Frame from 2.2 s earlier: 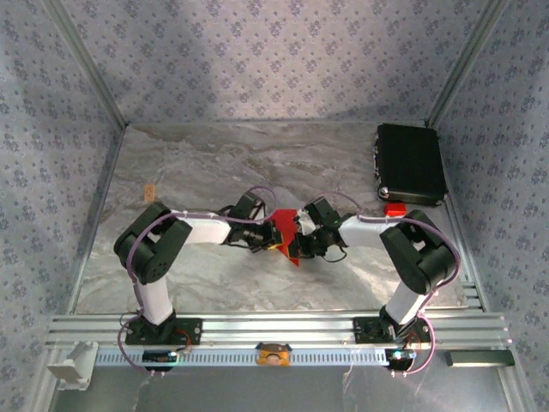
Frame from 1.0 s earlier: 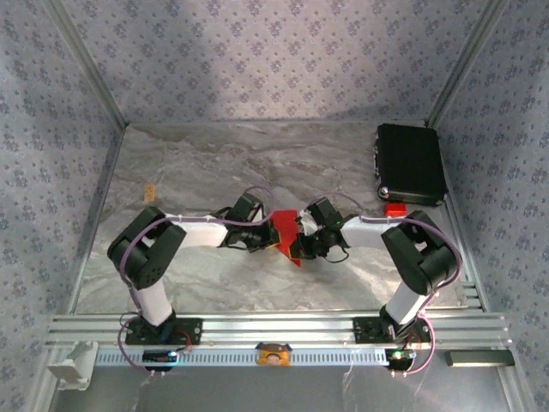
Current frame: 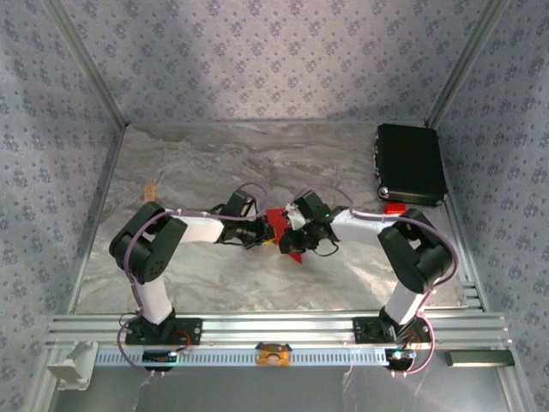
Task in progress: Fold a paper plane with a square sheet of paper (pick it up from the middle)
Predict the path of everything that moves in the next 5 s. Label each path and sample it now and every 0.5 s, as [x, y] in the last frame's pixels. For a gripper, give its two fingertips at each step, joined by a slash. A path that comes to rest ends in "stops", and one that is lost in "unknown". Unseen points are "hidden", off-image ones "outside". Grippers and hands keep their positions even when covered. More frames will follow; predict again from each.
robot's left gripper: [274, 238]/[274, 238] [274, 238]/[274, 238] [275, 237]/[275, 237] [274, 238]/[274, 238] [274, 238]/[274, 238] [277, 240]/[277, 240] [263, 224]/[268, 222] [263, 230]/[269, 226] [263, 232]/[269, 229] [266, 228]/[275, 222] [273, 226]/[277, 223]
robot's right gripper: [280, 251]/[281, 251] [284, 253]/[284, 253] [279, 245]/[279, 245] [294, 255]/[294, 255] [302, 262]/[303, 262] [300, 244]/[305, 245] [294, 240]/[301, 241] [296, 238]/[301, 239] [300, 235]/[300, 235] stops

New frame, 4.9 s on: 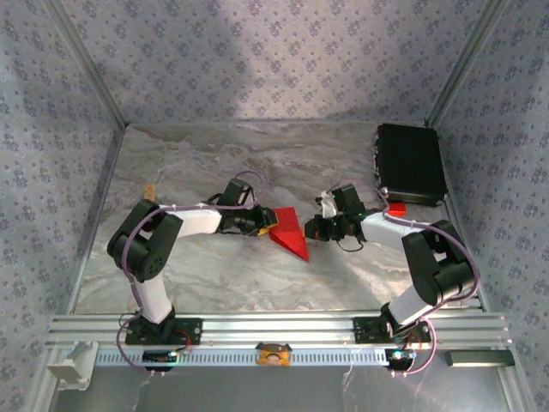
robot's left gripper: [271, 227]/[276, 223] [274, 225]/[278, 223] [276, 223]/[278, 222] [277, 222]/[277, 222] [278, 219]/[278, 219] [278, 219]/[278, 219] [278, 219]/[278, 219] [276, 220]/[278, 218] [266, 215]/[275, 208] [266, 215]/[274, 209] [271, 220]/[275, 217]
robot's right gripper: [303, 233]/[304, 233] [306, 229]/[314, 229] [291, 247]/[298, 240] [292, 250]/[298, 242] [289, 249]/[299, 236] [295, 244]/[300, 237] [296, 241]/[299, 238] [297, 240]/[297, 240] [294, 238]/[295, 237] [294, 239]/[295, 239] [293, 234]/[293, 234]

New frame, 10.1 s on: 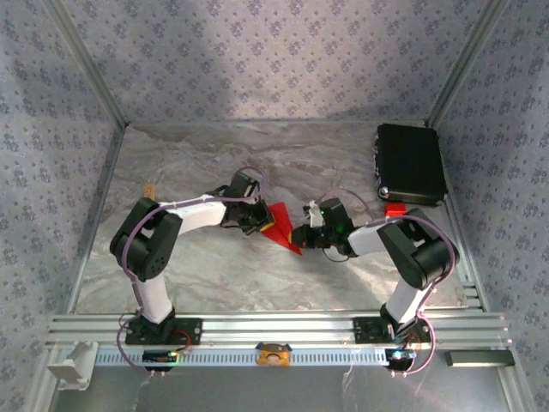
robot's left gripper: [271, 225]/[272, 224] [269, 229]/[269, 228] [269, 228]/[269, 228] [268, 227]/[269, 226] [276, 214]/[276, 214] [280, 215]/[280, 215] [279, 217]/[279, 217] stops

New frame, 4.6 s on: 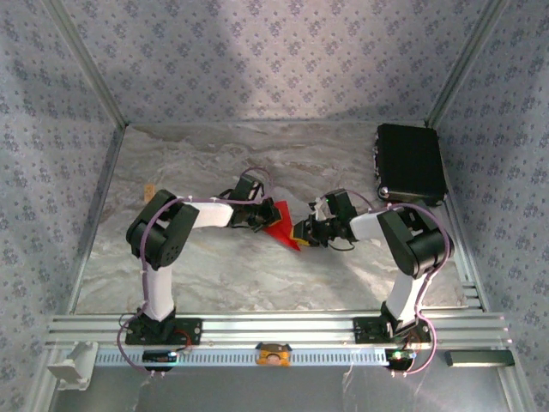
robot's right gripper: [290, 237]/[293, 239] [292, 241]/[295, 242] [293, 243]/[296, 245] [295, 247]/[298, 248] [297, 247]/[300, 249] [299, 248]/[302, 249] [301, 251]/[302, 251] [301, 252]/[303, 253] [302, 256]/[303, 256] [304, 261]/[305, 261] [295, 242]/[295, 242]

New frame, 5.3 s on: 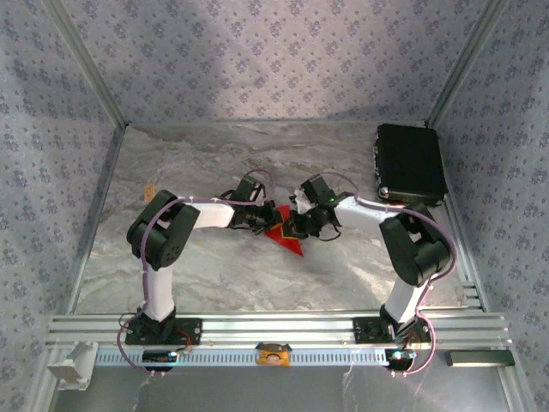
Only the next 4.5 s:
robot's left gripper: [282, 223]/[282, 223] [282, 223]/[282, 223] [282, 223]/[282, 223] [282, 224]/[282, 223] [282, 224]/[282, 224] [282, 224]/[282, 224] [289, 225]/[289, 225] [287, 232]/[287, 232] [275, 219]/[275, 219] [272, 215]/[272, 215]
robot's right gripper: [283, 236]/[283, 236] [289, 245]/[289, 245] [297, 253]/[297, 253] [303, 260]/[304, 260] [289, 237]/[289, 237] [292, 243]/[293, 244] stops

